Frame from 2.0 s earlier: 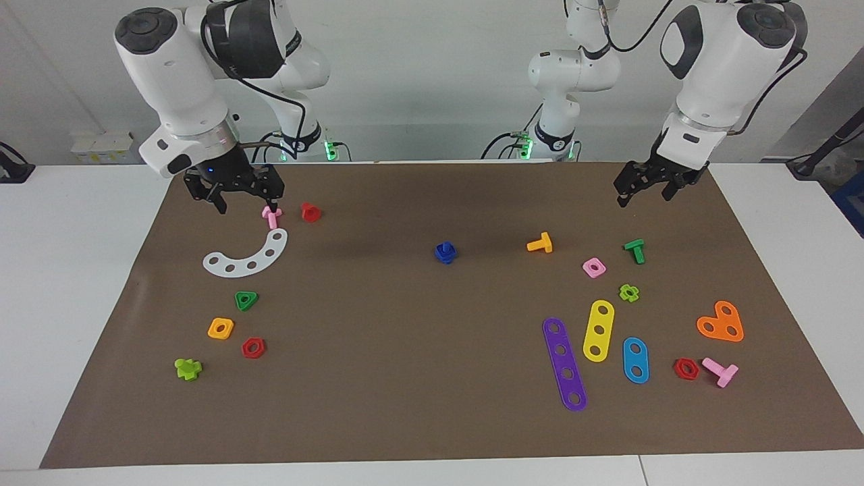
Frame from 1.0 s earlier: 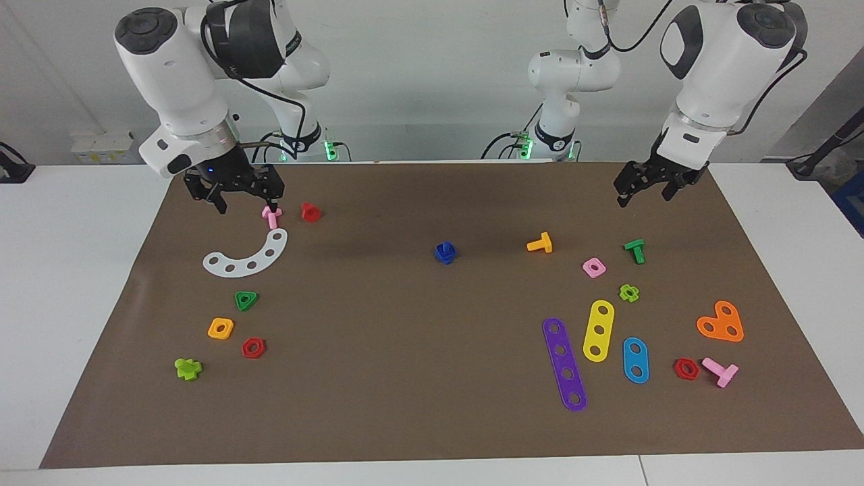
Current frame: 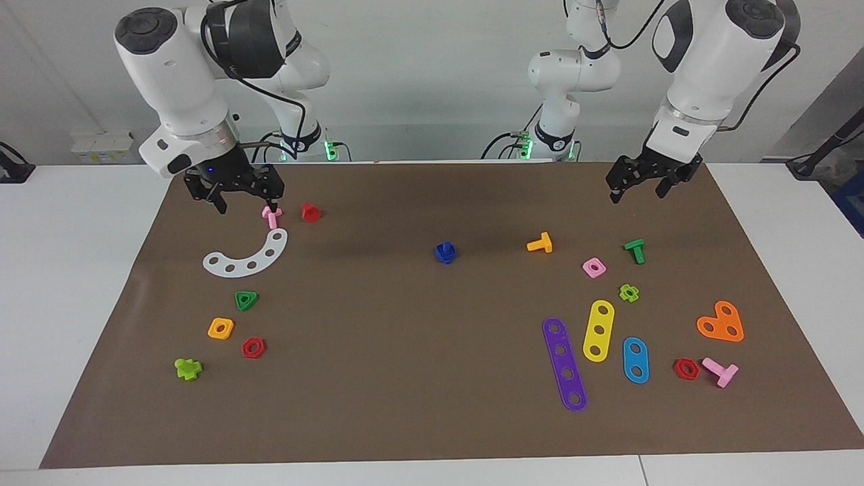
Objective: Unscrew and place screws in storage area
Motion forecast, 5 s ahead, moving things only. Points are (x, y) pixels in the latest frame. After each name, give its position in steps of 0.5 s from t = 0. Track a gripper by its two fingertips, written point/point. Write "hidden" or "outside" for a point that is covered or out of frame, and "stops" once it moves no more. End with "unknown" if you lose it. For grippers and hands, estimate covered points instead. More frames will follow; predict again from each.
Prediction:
robot's left gripper: (617, 199)/(660, 194) (609, 202)/(651, 197) (577, 209)/(618, 207) (564, 212)/(605, 210) (476, 232)/(515, 229) (435, 259)/(471, 254) (434, 259)/(463, 255) (432, 254)/(459, 250) stops

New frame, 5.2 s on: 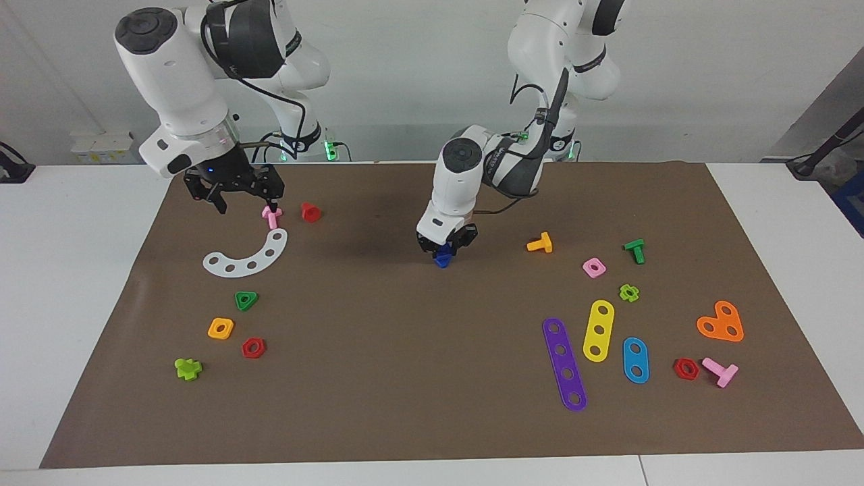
blue square nut: (444, 250) (484, 257) (533, 277) (549, 282) stops
blue triangle-head screw: (443, 257) (441, 257) (441, 257) (441, 257) (441, 257) (441, 257) (441, 257) (441, 257) (433, 263) (388, 282) (329, 304)
robot's left gripper: (434, 256)/(451, 253) (458, 250)/(477, 246) (537, 282)/(555, 280) (541, 281)/(558, 281) (541, 279)/(576, 279) (586, 239)/(626, 237) (595, 213)/(637, 210) (608, 211)/(652, 206) (610, 208)/(654, 203) (641, 194)/(685, 187) (670, 192)/(712, 184)
robot's right gripper: (225, 209)/(272, 209) (225, 209)/(272, 209) (240, 209)/(287, 208) (308, 210)/(352, 209) (376, 217)/(415, 216) (418, 232)/(452, 231) (425, 247)/(454, 245) (429, 253)/(450, 251) (436, 254)/(443, 253) (362, 278)/(370, 278) (303, 299)/(310, 299)

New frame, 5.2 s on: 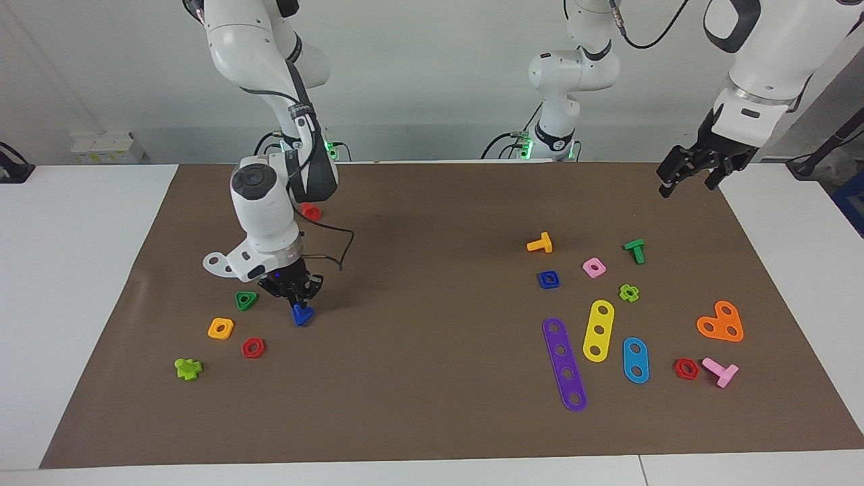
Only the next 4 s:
robot's right gripper: (295, 305)/(302, 305) (292, 305)/(300, 305) (272, 295)/(308, 298) (247, 251)/(291, 255) (198, 211)/(247, 214) (199, 201)/(248, 203) (208, 198)/(254, 200) stops

